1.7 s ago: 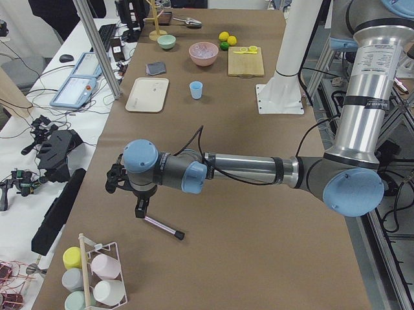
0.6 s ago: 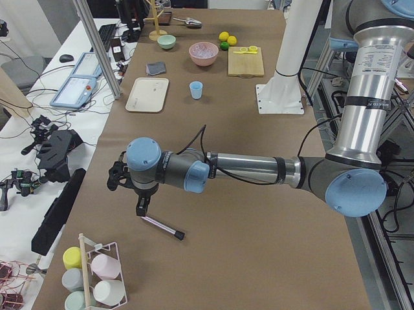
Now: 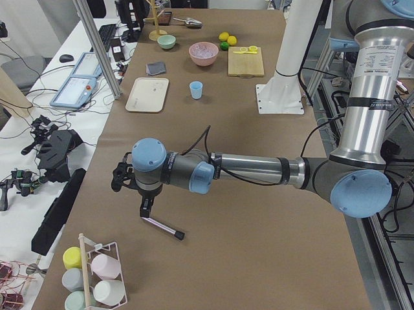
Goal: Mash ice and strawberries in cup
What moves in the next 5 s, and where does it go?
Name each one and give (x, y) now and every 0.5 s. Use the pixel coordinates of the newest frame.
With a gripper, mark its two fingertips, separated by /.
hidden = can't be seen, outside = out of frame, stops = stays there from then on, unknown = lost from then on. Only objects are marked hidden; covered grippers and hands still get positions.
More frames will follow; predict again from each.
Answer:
robot's left gripper: (146, 212)/(153, 189) (150, 212)/(157, 188) (151, 211)/(157, 187) (150, 209)/(157, 186) (150, 208)/(156, 185) stops
robot's right gripper: (189, 7)/(189, 1) (191, 16)/(189, 10) (196, 29)/(194, 23) (199, 44)/(197, 37) (201, 50)/(200, 43) (202, 54)/(202, 47) (202, 57)/(202, 51) (202, 57)/(201, 52) (202, 57)/(201, 53) (202, 56)/(201, 54) (199, 53)/(199, 50)

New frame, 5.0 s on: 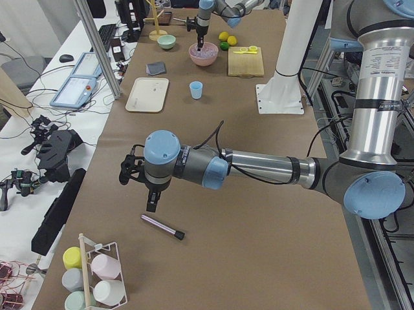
robot's left gripper: (152, 207)/(158, 183) (155, 206)/(161, 183) (157, 207)/(163, 183) (157, 208)/(163, 184) (158, 209)/(164, 185) (158, 211)/(164, 187) (159, 212)/(164, 188) (158, 211)/(164, 187) (156, 208)/(162, 184) stops
robot's right gripper: (199, 53)/(199, 50) (199, 59)/(199, 56) (199, 68)/(199, 65) (200, 75)/(200, 73) (198, 84)/(198, 82) (197, 87)/(197, 84) (197, 86)/(197, 80) (199, 72)/(199, 65) (202, 59)/(201, 52) (206, 55)/(204, 48) (207, 57)/(205, 51)

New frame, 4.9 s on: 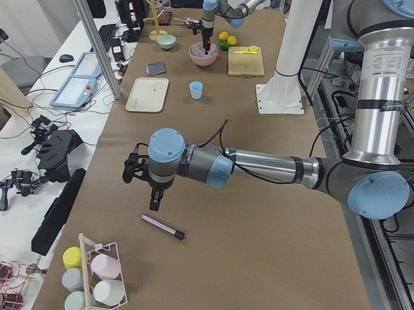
robot's right gripper: (207, 56)/(205, 50) (208, 58)/(207, 53) (209, 58)/(209, 55) (210, 58)/(209, 55) (205, 55)/(204, 52) (200, 61)/(200, 59) (195, 73)/(195, 70) (192, 83)/(193, 80) (192, 87)/(192, 84) (194, 86)/(194, 79) (199, 70)/(197, 62)

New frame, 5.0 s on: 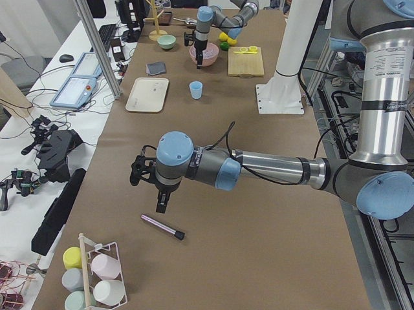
robot's right gripper: (199, 68)/(198, 61) (203, 57)/(200, 49) (204, 57)/(201, 51) (205, 59)/(202, 54) (203, 58)/(201, 53) (201, 57)/(200, 51) (201, 59)/(200, 54) (202, 59)/(201, 54) (202, 59)/(201, 55) (201, 56)/(200, 54) (200, 53)/(199, 50)

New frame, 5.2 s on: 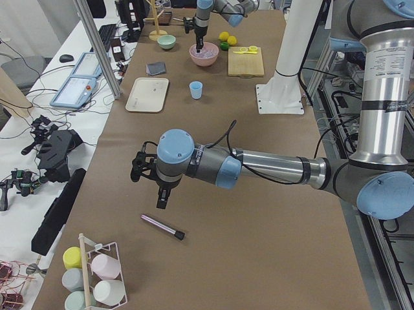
robot's left gripper: (161, 203)/(167, 179) (161, 203)/(167, 179) (160, 202)/(166, 178) (160, 202)/(166, 178) (161, 204)/(167, 180) (158, 201)/(164, 178) (153, 186)/(160, 164) (159, 169)/(165, 151) (170, 153)/(176, 139) (178, 149)/(185, 136) (178, 153)/(185, 140)
robot's right gripper: (199, 54)/(198, 51) (196, 66)/(196, 63) (193, 79)/(194, 76) (192, 84)/(193, 81) (194, 87)/(195, 84) (196, 87)/(197, 78) (201, 67)/(200, 58) (199, 51)/(197, 43) (197, 37)/(194, 30) (195, 26)/(191, 19) (196, 17)/(192, 10)

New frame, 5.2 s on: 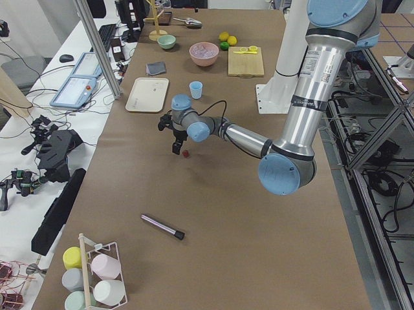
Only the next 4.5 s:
red strawberry: (186, 153) (186, 153) (186, 153) (186, 153) (186, 153) (186, 153) (182, 143) (179, 130) (182, 102) (191, 86)
robot's left gripper: (177, 154)/(184, 142) (177, 156)/(184, 143) (177, 155)/(184, 142) (179, 157)/(186, 144) (180, 158)/(186, 146) (182, 155)/(185, 151) (180, 150)/(182, 145) (174, 129)/(176, 125) (175, 105)/(177, 101) (187, 89)/(189, 86)

